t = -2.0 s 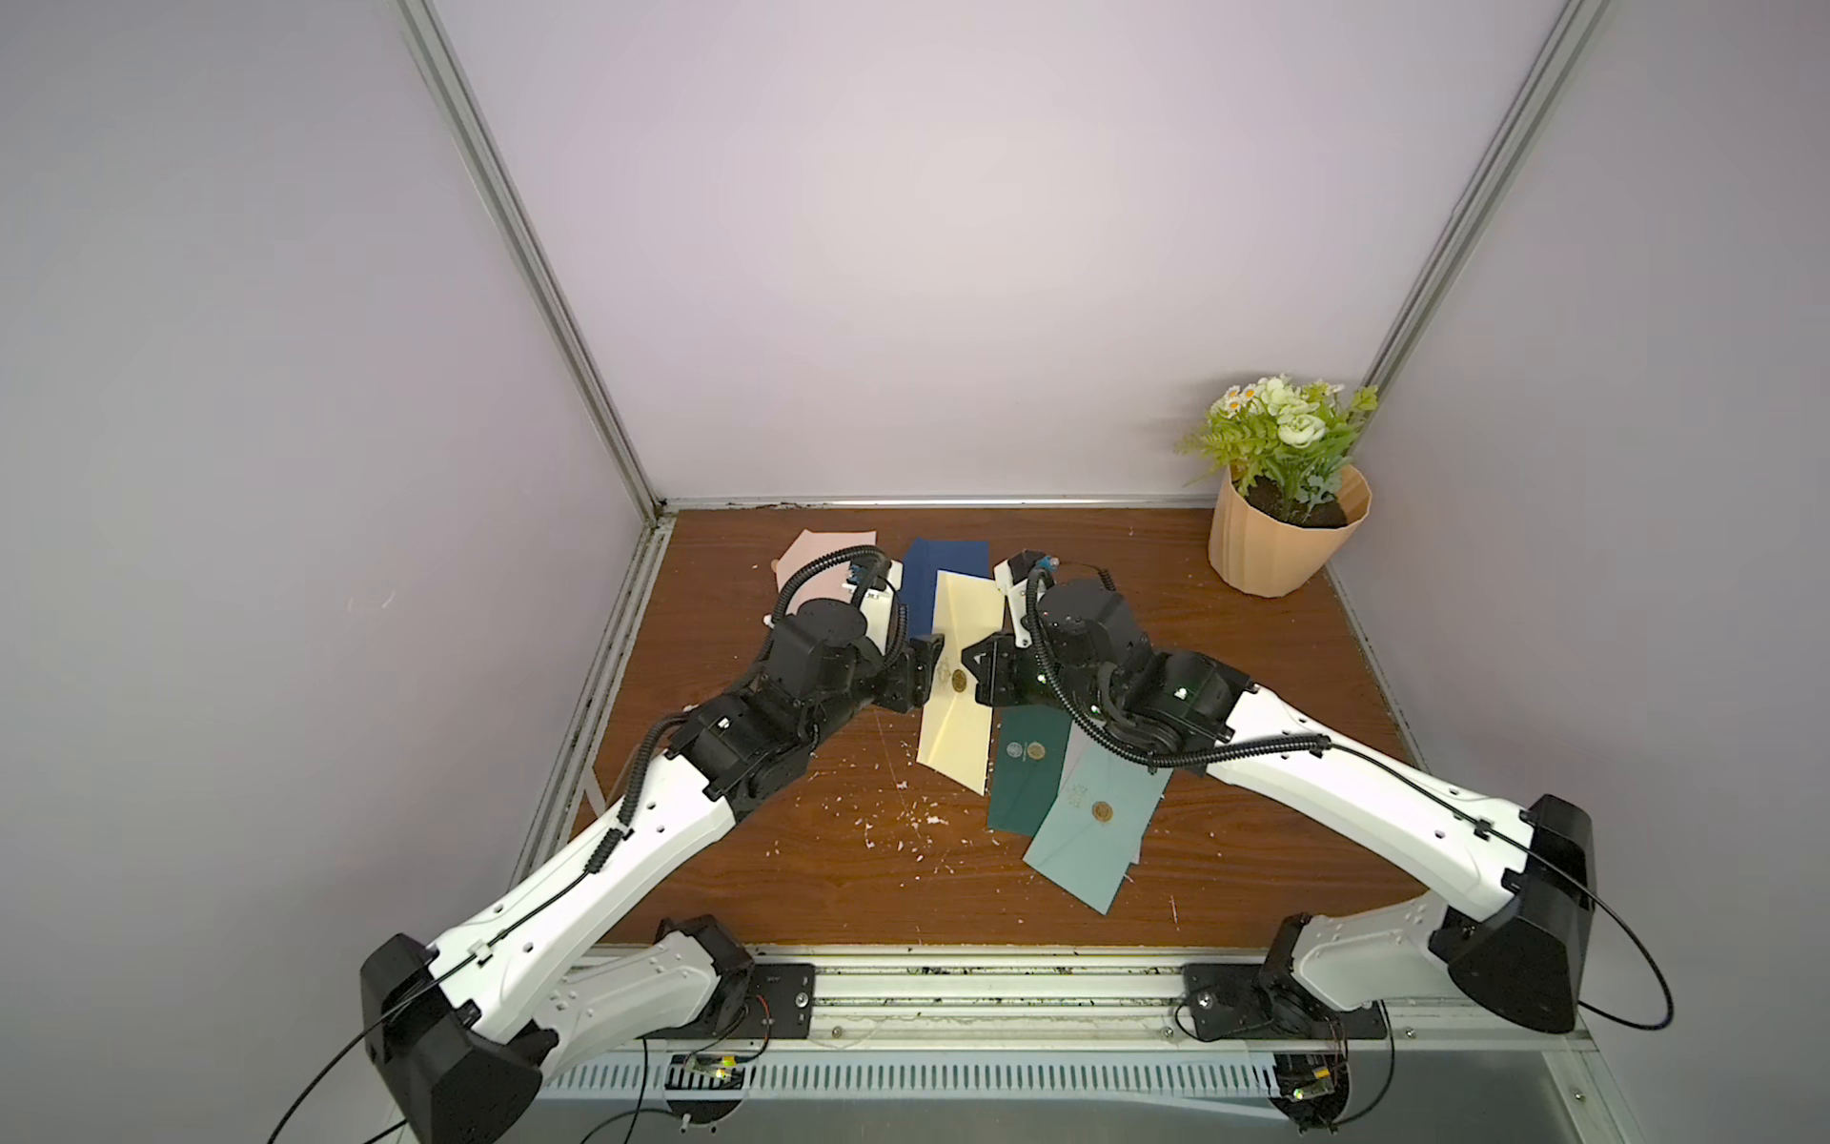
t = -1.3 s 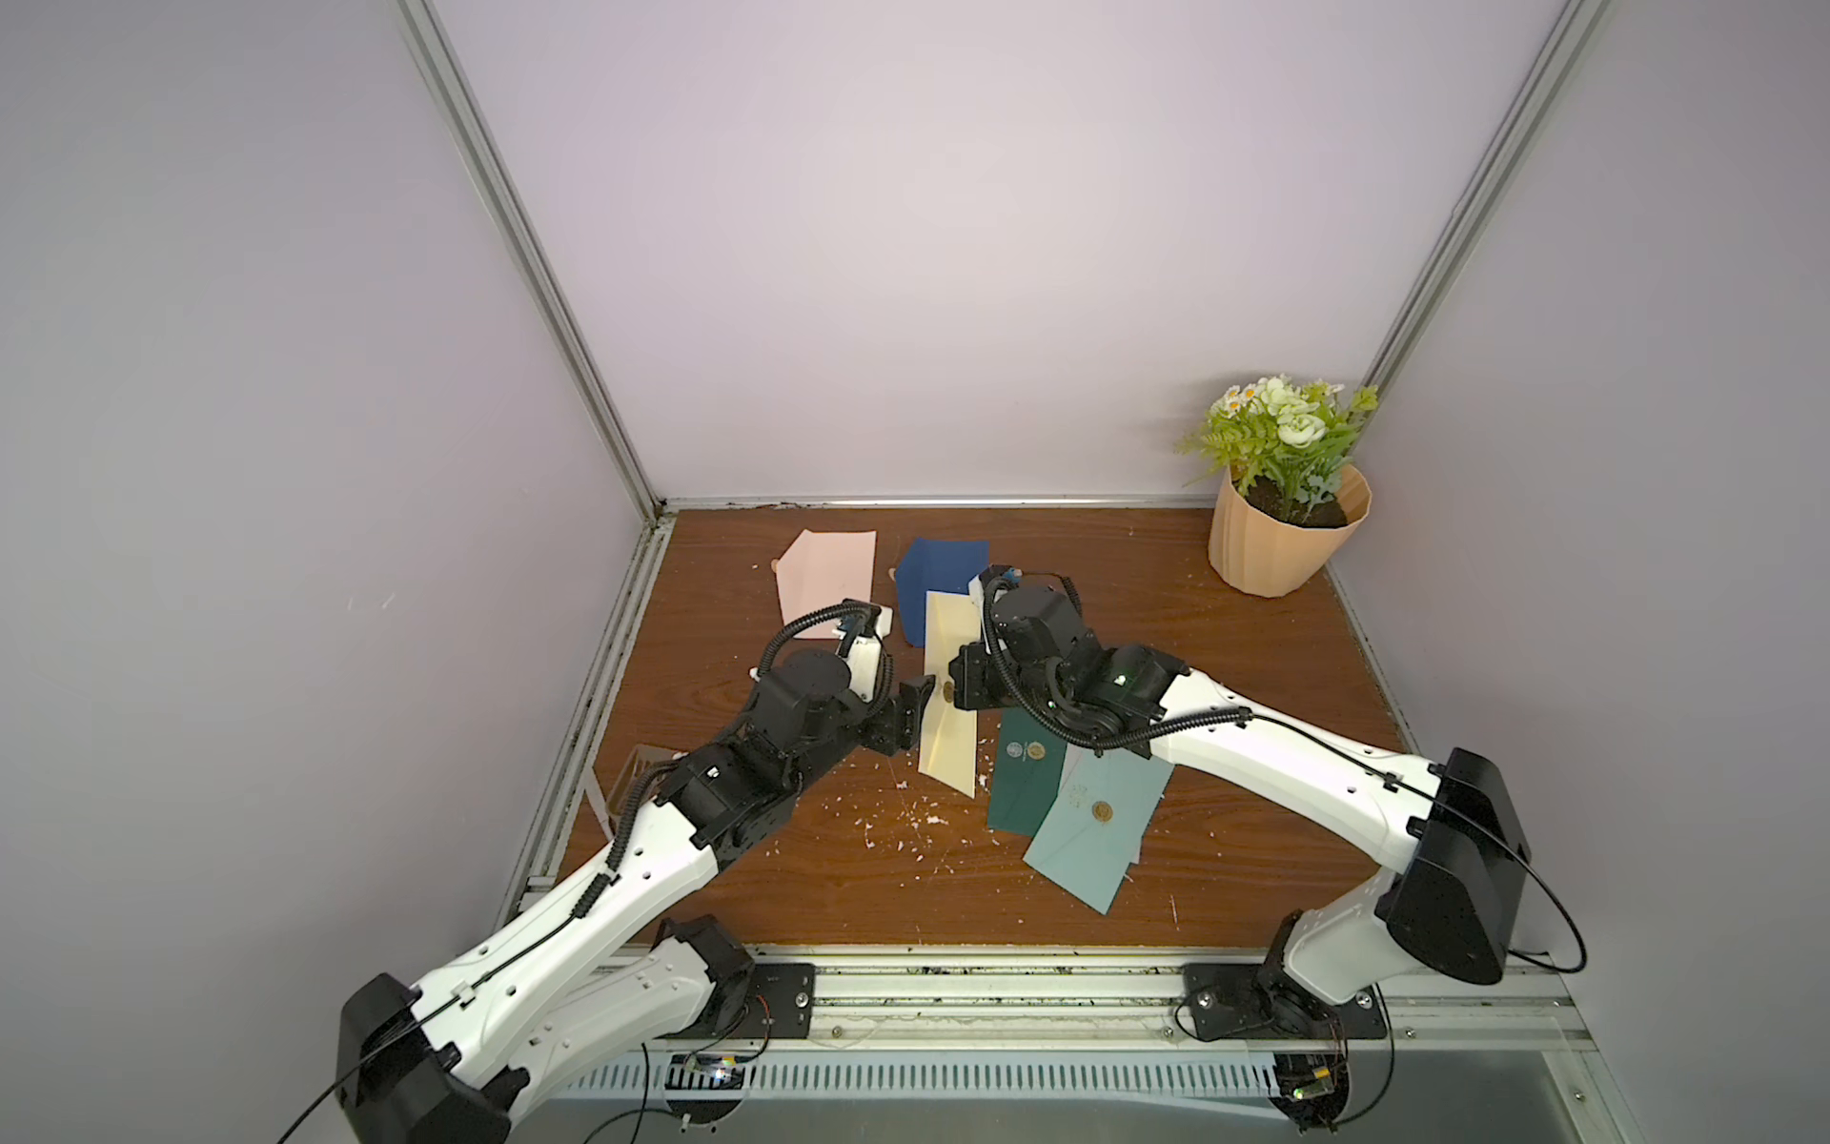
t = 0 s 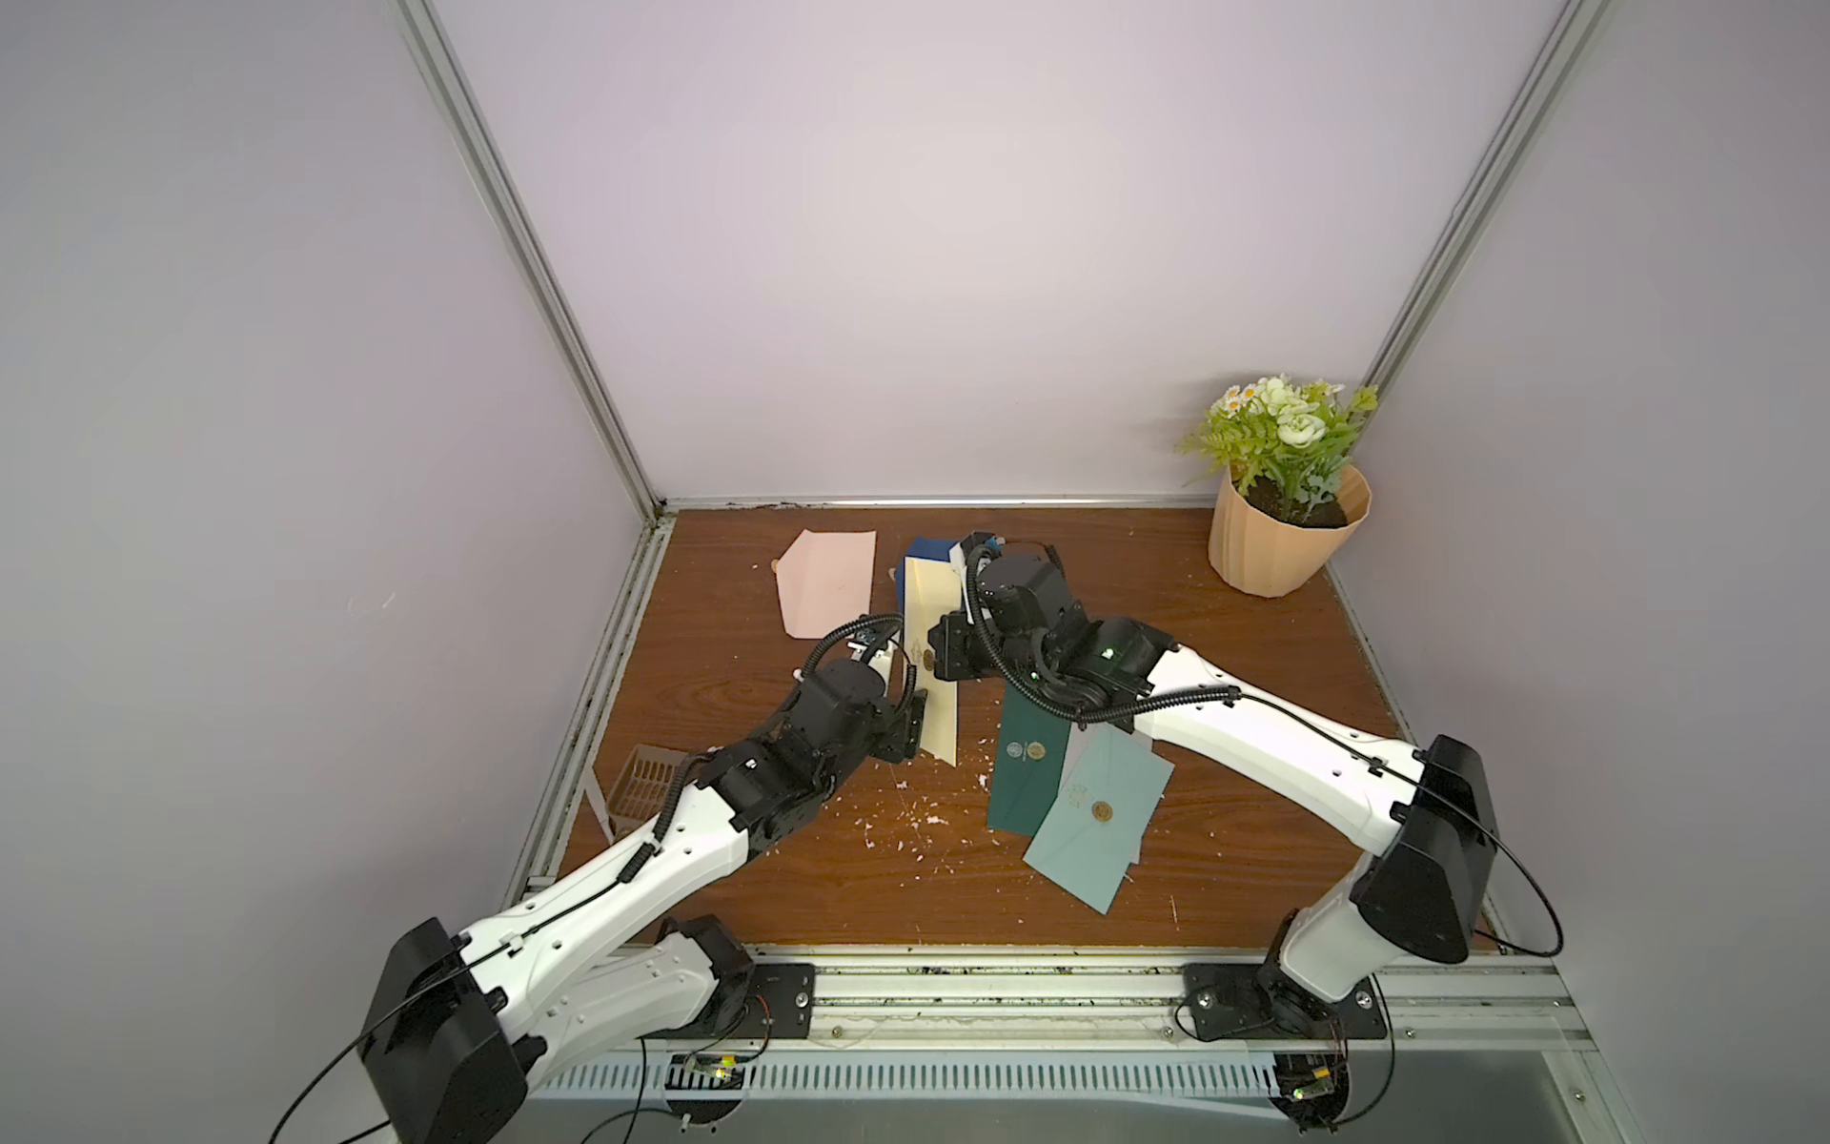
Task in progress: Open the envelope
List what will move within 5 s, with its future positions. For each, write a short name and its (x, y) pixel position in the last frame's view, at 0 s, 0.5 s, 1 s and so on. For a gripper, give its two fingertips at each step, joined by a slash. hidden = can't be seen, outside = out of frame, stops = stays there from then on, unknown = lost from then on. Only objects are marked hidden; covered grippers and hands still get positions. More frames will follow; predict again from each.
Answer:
cream envelope: (932, 658) (929, 646) (924, 643) (920, 645) (918, 647) (918, 651) (917, 655) (915, 655) (914, 670) (911, 693) (905, 698)
robot's left gripper: (871, 679)/(925, 695) (860, 681)/(917, 695) (849, 677)/(909, 689) (840, 665)/(901, 675) (836, 663)/(899, 674) (832, 659)/(897, 670) (829, 658)/(895, 670) (827, 658)/(895, 669) (823, 655)/(893, 666) (808, 652)/(881, 659) (795, 658)/(867, 662)
robot's right gripper: (926, 633)/(926, 633) (921, 623)/(921, 623) (916, 622)/(916, 622) (912, 626)/(912, 626) (909, 627)/(909, 627) (908, 628)/(908, 628) (909, 634)/(909, 634) (909, 635)/(909, 635) (910, 646)/(910, 646) (910, 667)/(910, 667) (908, 672)/(908, 672)

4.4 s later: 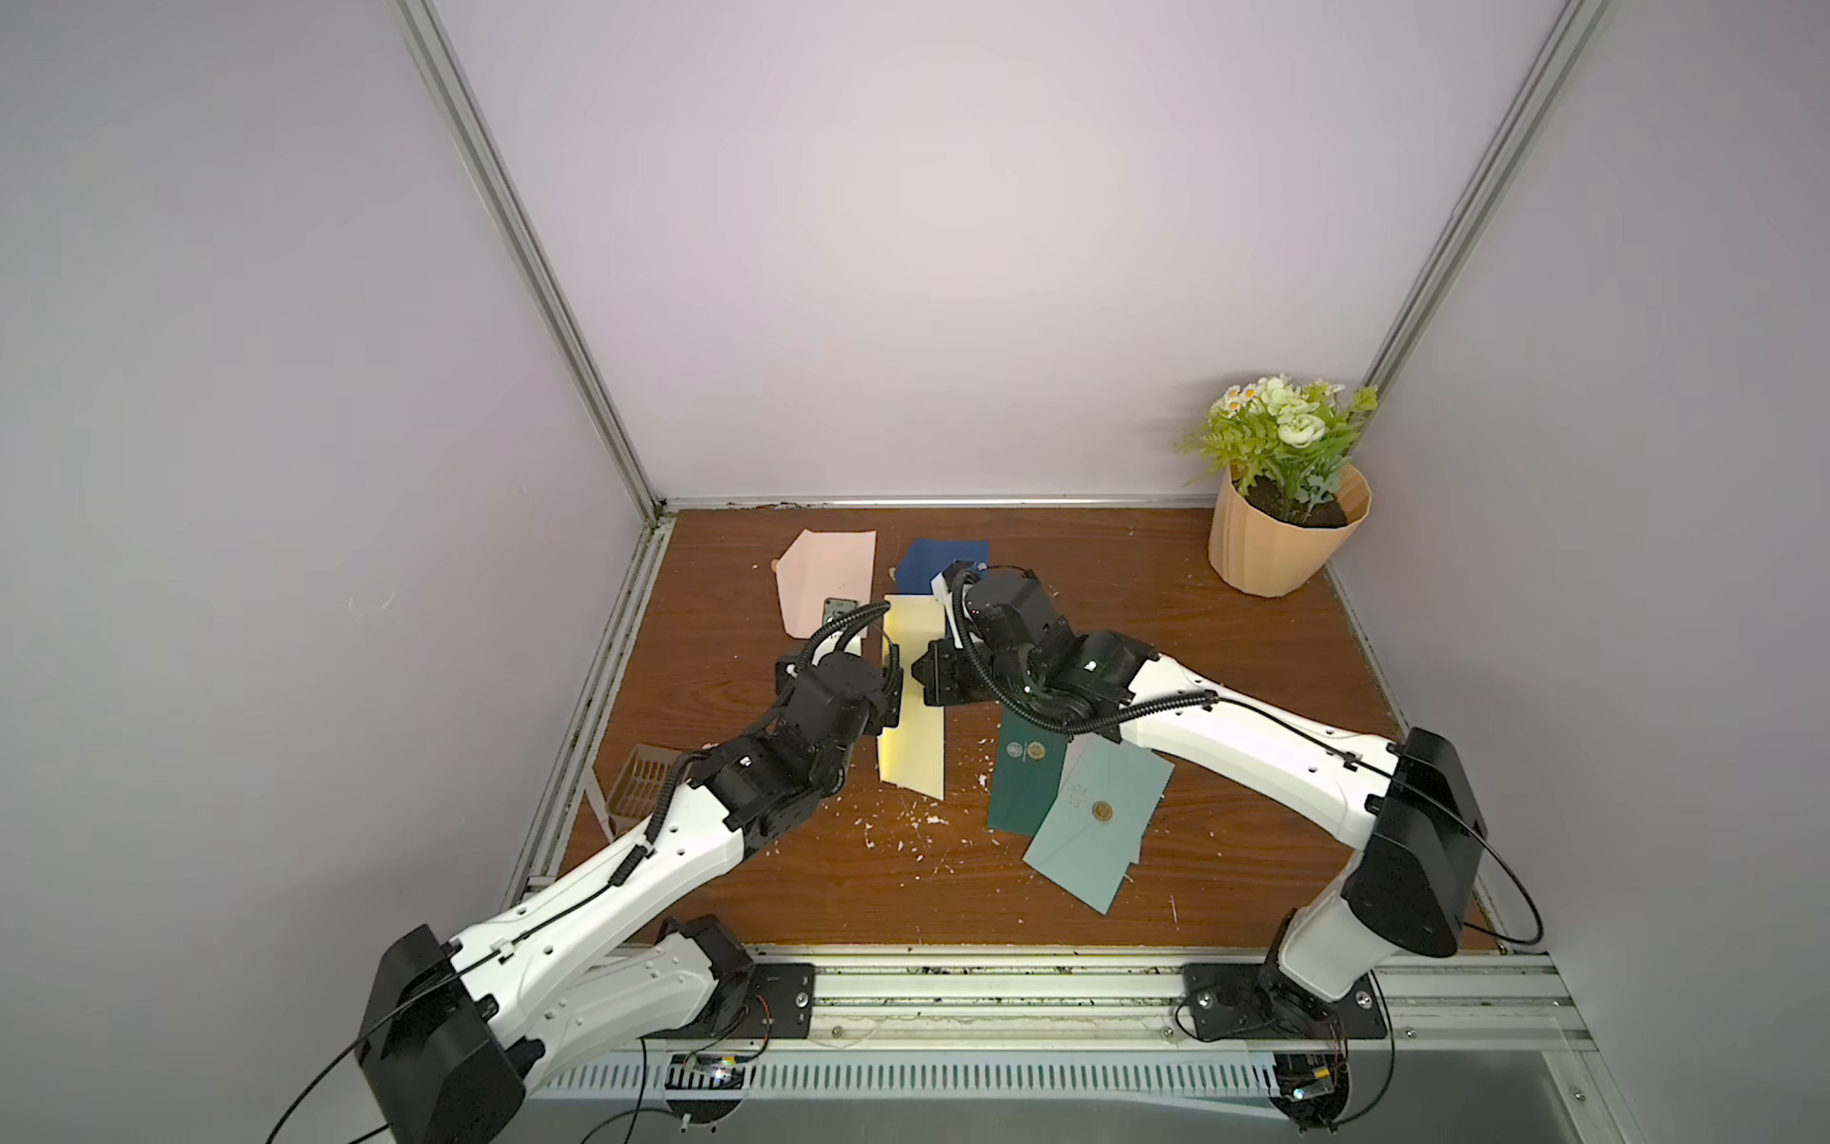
cream envelope: (912, 692) (906, 697) (900, 702) (905, 687) (917, 663) (928, 638) (929, 637) (929, 640) (921, 635) (916, 613) (925, 572)
robot's left gripper: (813, 651)/(885, 658) (795, 658)/(867, 662) (791, 671)/(865, 672) (812, 669)/(873, 670) (784, 664)/(847, 662) (841, 657)/(884, 672) (854, 652)/(872, 663) (875, 660)/(878, 664) (876, 661)/(876, 662) (878, 662)/(878, 663) (877, 601)/(877, 601)
robot's right gripper: (910, 667)/(910, 667) (908, 672)/(908, 672) (893, 682)/(893, 682) (900, 672)/(900, 672) (933, 648)/(933, 648) (954, 610)/(954, 610) (957, 616)/(957, 616) (953, 613)/(953, 613) (948, 616)/(957, 619) (922, 646)/(937, 650) (995, 651)/(1019, 653)

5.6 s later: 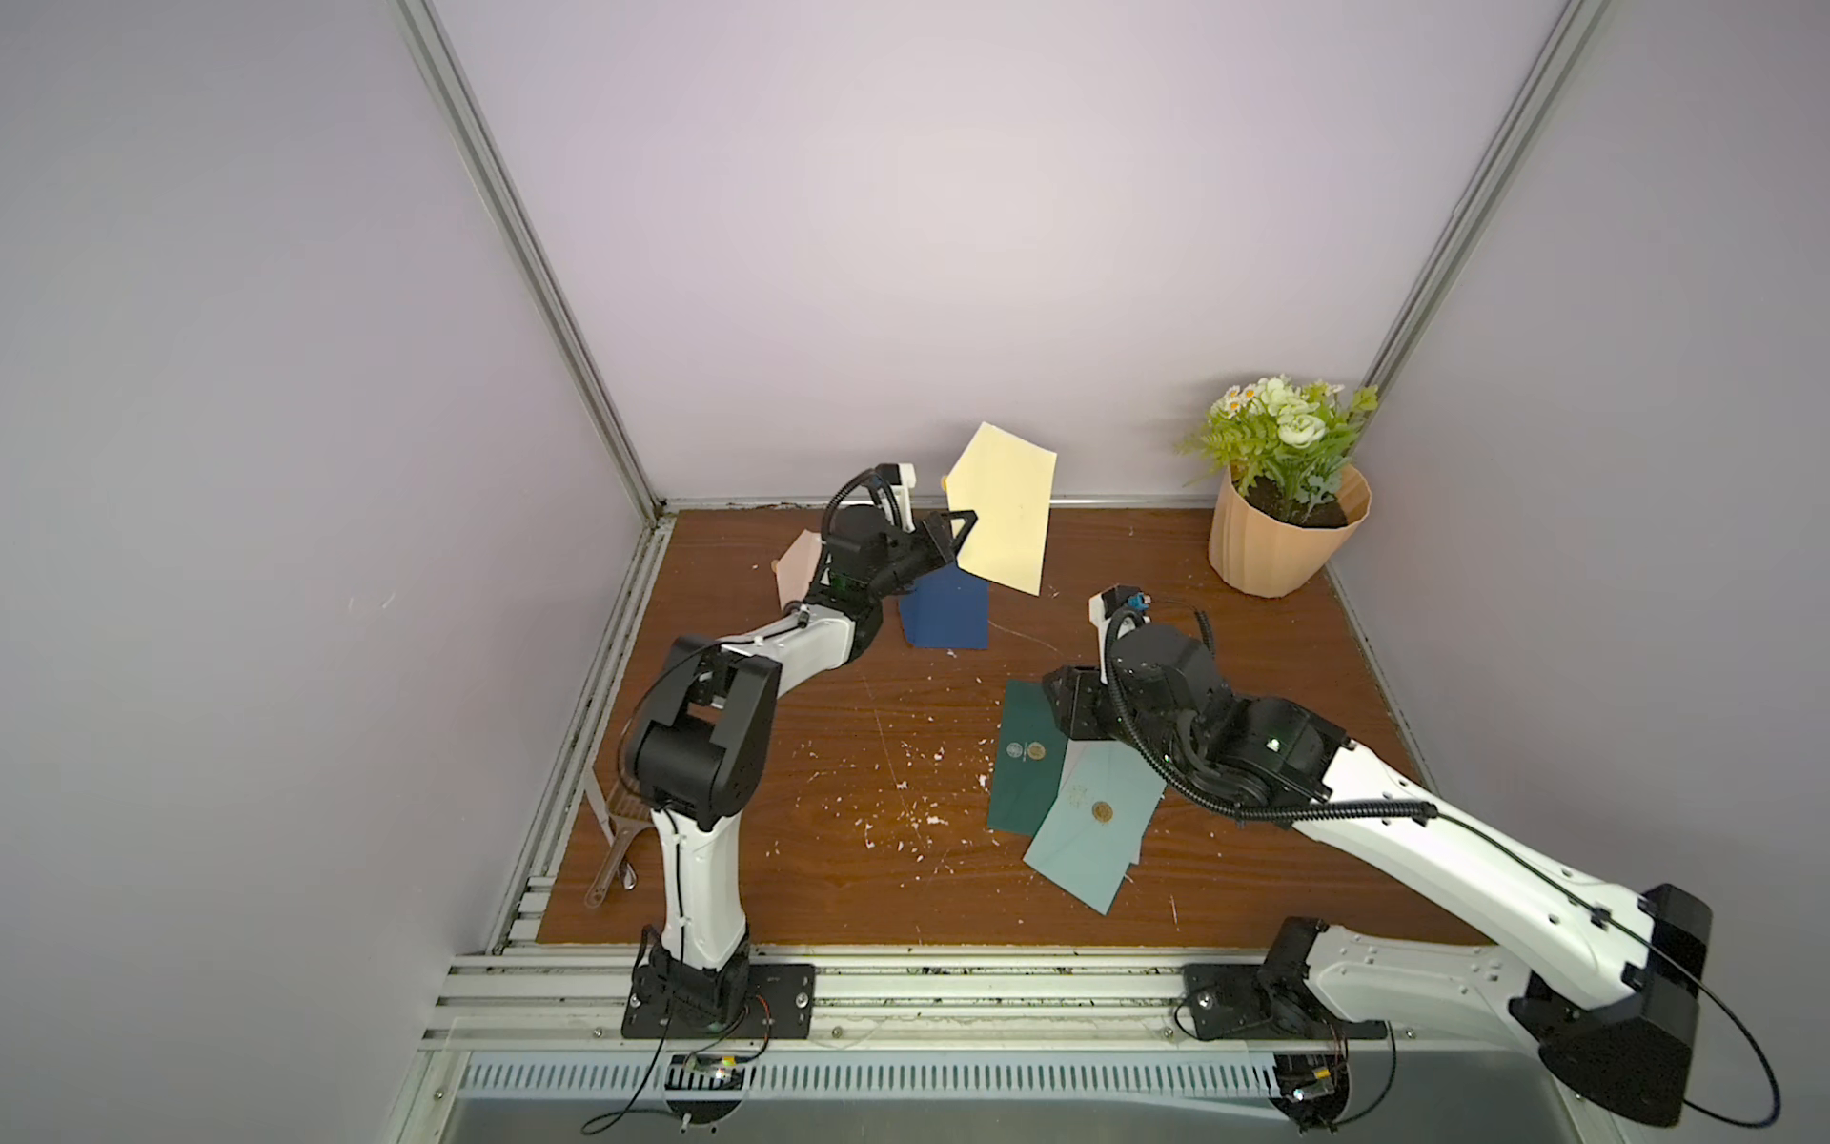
cream envelope: (1001, 509) (1064, 561) (1058, 563) (1061, 583) stops
robot's left gripper: (976, 515)/(976, 515) (1047, 557)/(1047, 556) (1041, 566)/(1042, 565) (1030, 593)/(1041, 582) (1018, 605)/(1035, 590) (1018, 617)/(1039, 607) (1044, 736)/(1067, 737) (1082, 788)/(1101, 792) (1078, 805)/(1100, 808) stops
robot's right gripper: (1040, 678)/(1070, 677) (1048, 690)/(1080, 687) (1056, 691)/(1088, 689) (1053, 695)/(1085, 693) (1052, 696)/(1083, 694) (1038, 704)/(1064, 703) (1104, 731)/(1125, 739) (1125, 748)/(1144, 761) (1142, 741)/(1160, 755) (1161, 744)/(1179, 760) (1161, 736)/(1177, 751)

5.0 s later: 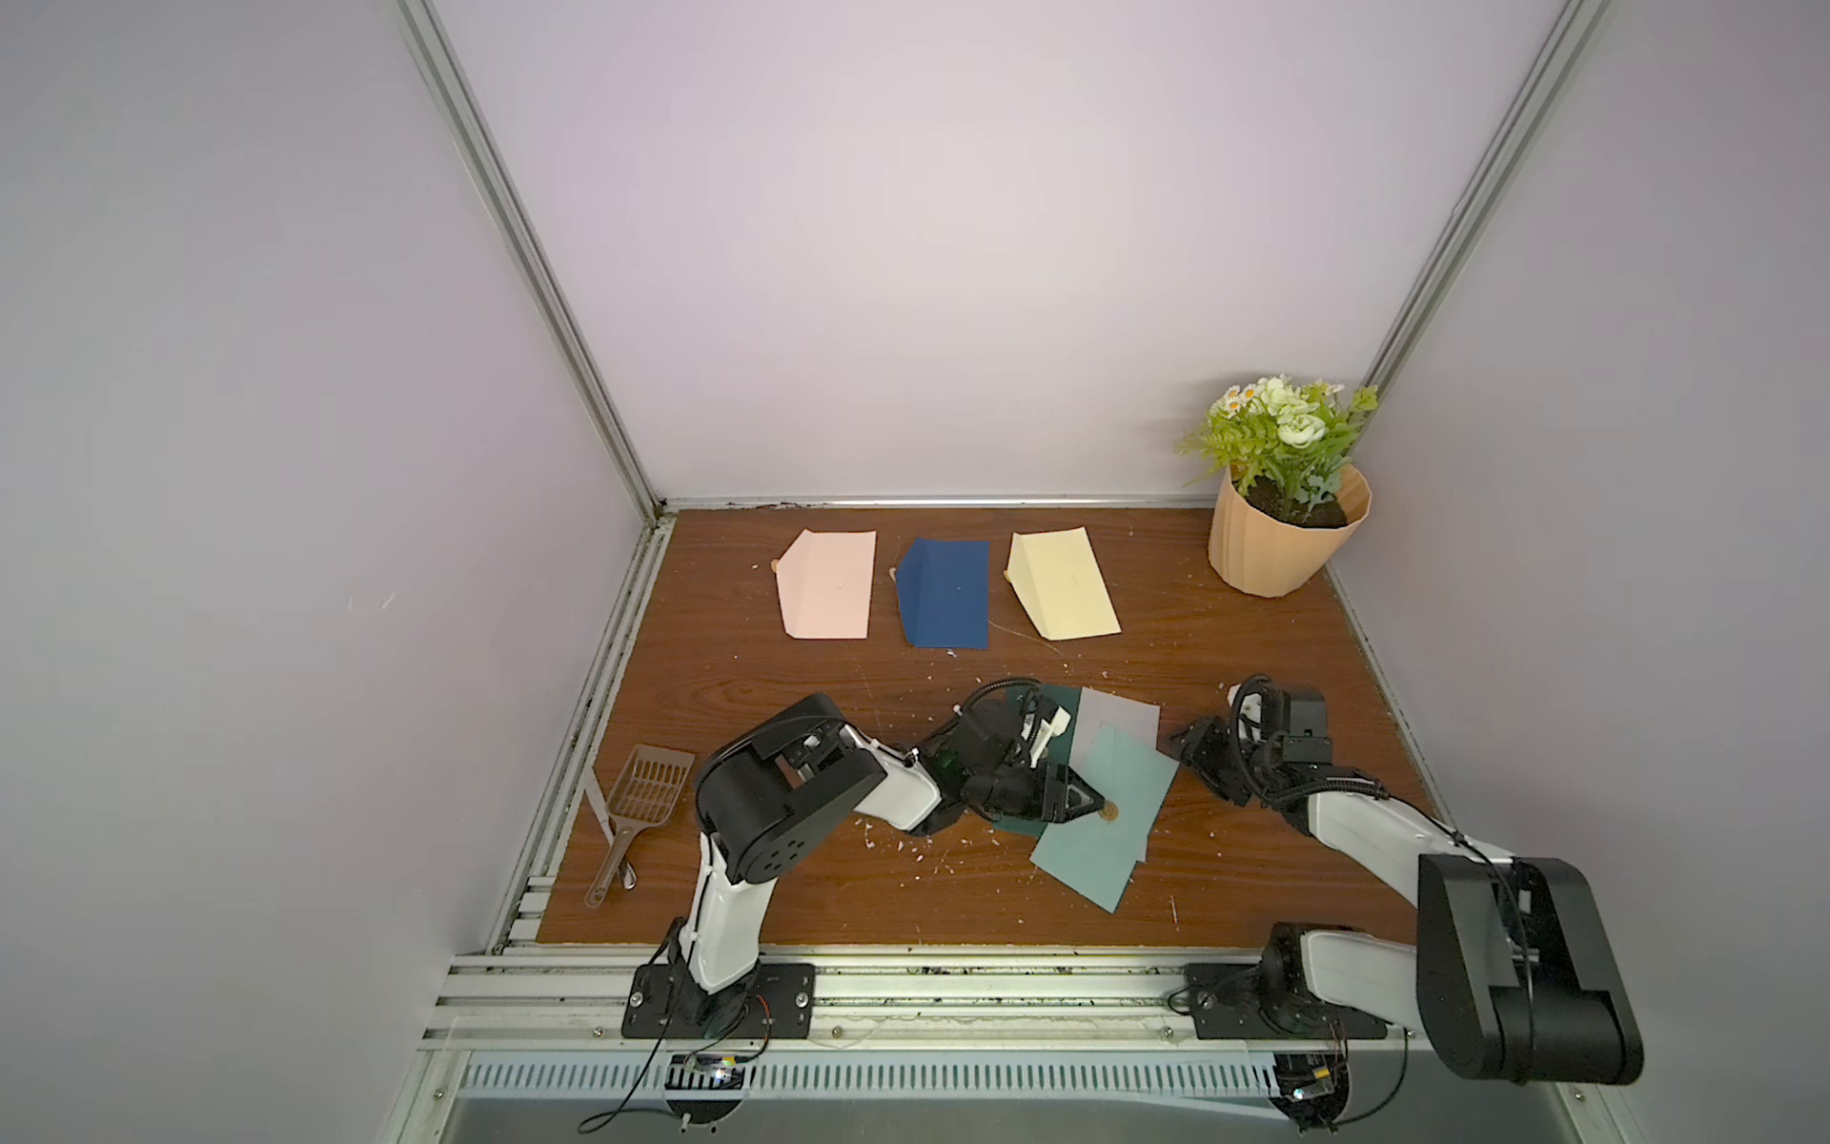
light blue envelope: (1104, 815) (1104, 815) (1107, 818) (1107, 812) (1100, 816) (1093, 819) (1091, 821) (1092, 821) (1092, 816) (1091, 791) (1090, 755)
robot's left gripper: (1081, 804)/(1103, 806) (1084, 803)/(1105, 804) (1084, 802)/(1106, 804) (1086, 801)/(1108, 802) (1089, 800)/(1111, 801) (1091, 800)/(1112, 801) (1092, 799)/(1113, 801) (1093, 800)/(1114, 801) (1105, 792)/(1124, 795) (1084, 720)/(1104, 733) (1041, 701)/(1065, 716)
robot's right gripper: (1161, 736)/(1177, 752) (1156, 739)/(1170, 755) (1170, 753)/(1189, 768) (1159, 745)/(1178, 760) (1138, 747)/(1151, 761) (1132, 742)/(1140, 755) (1135, 762)/(1139, 768) (1139, 773)/(1139, 773) (1142, 765)/(1142, 765) (1146, 737)/(1146, 737) (1150, 700)/(1150, 700)

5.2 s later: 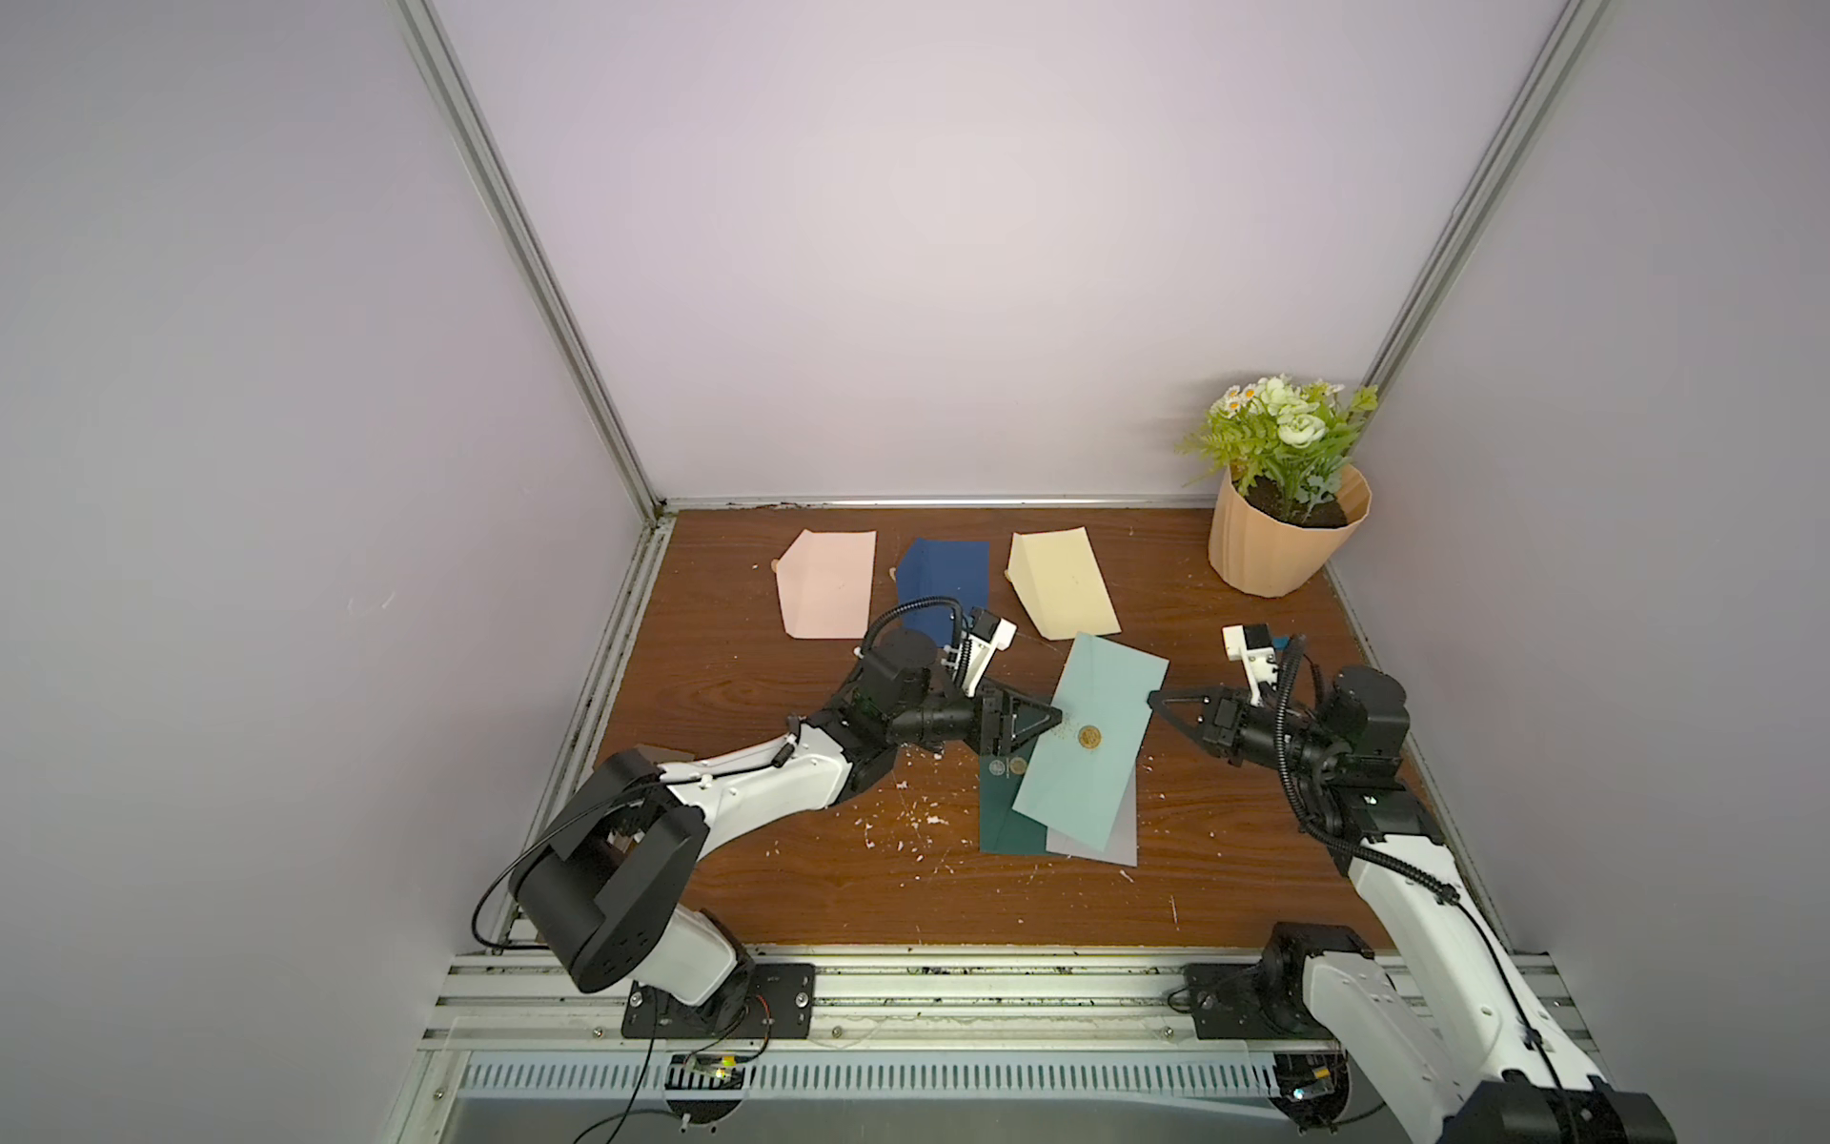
light blue envelope: (1089, 741) (1076, 738) (1063, 736) (1048, 727) (1016, 702) (966, 676) (932, 666) (932, 669) (932, 672) stops
robot's left gripper: (1036, 702)/(1059, 718) (1044, 698)/(1059, 710) (1056, 707)/(1058, 710) (1048, 710)/(1048, 710) (1003, 669)/(1003, 669) (963, 659)/(963, 659) (918, 643)/(919, 643) (921, 646)/(921, 647) stops
robot's right gripper: (1149, 695)/(1149, 695) (1140, 688)/(1140, 688) (1124, 688)/(1124, 688) (1120, 678)/(1121, 683) (1075, 662)/(1076, 662) (1018, 647)/(1018, 646) (999, 648)/(999, 647) (975, 650)/(976, 647) (967, 643)/(972, 639) (962, 641)/(962, 639) (958, 652)/(958, 652)

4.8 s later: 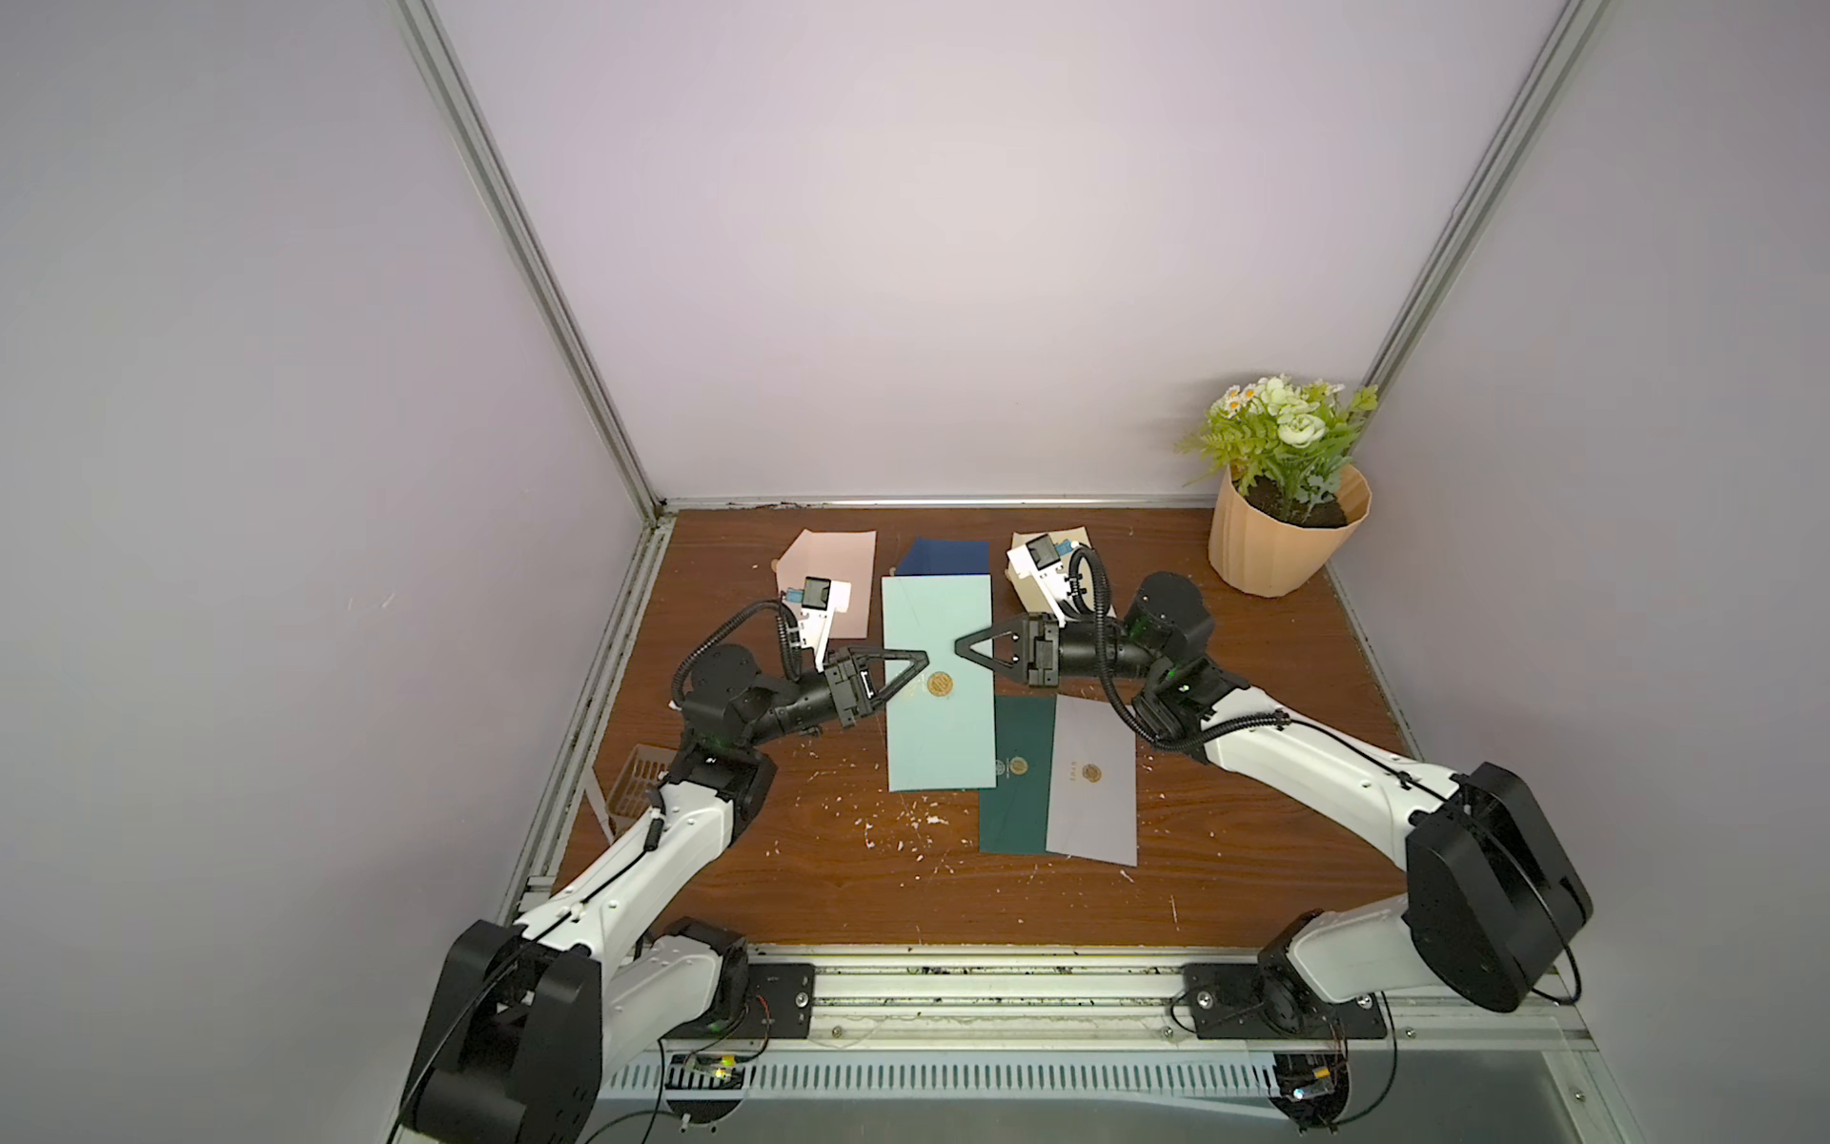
light blue envelope: (938, 684) (937, 690) (932, 704) (964, 676) (988, 648) (985, 649) (986, 643) (984, 644) (981, 649) (979, 648) (983, 631)
robot's left gripper: (924, 657)/(924, 657) (926, 660)/(926, 661) (917, 649)/(930, 656) (884, 645)/(917, 654) (909, 677)/(950, 696) (926, 677)/(967, 699) (912, 669)/(955, 688) (900, 666)/(944, 684) (904, 660)/(949, 678) (911, 659)/(957, 678) (919, 668)/(965, 689)
robot's right gripper: (958, 650)/(958, 649) (955, 657)/(955, 657) (950, 669)/(950, 669) (986, 642)/(986, 642) (1001, 614)/(1001, 614) (990, 619)/(990, 619) (988, 613)/(988, 613) (986, 614)/(986, 614) (981, 618)/(981, 618) (983, 619)/(983, 619) (980, 599)/(980, 599)

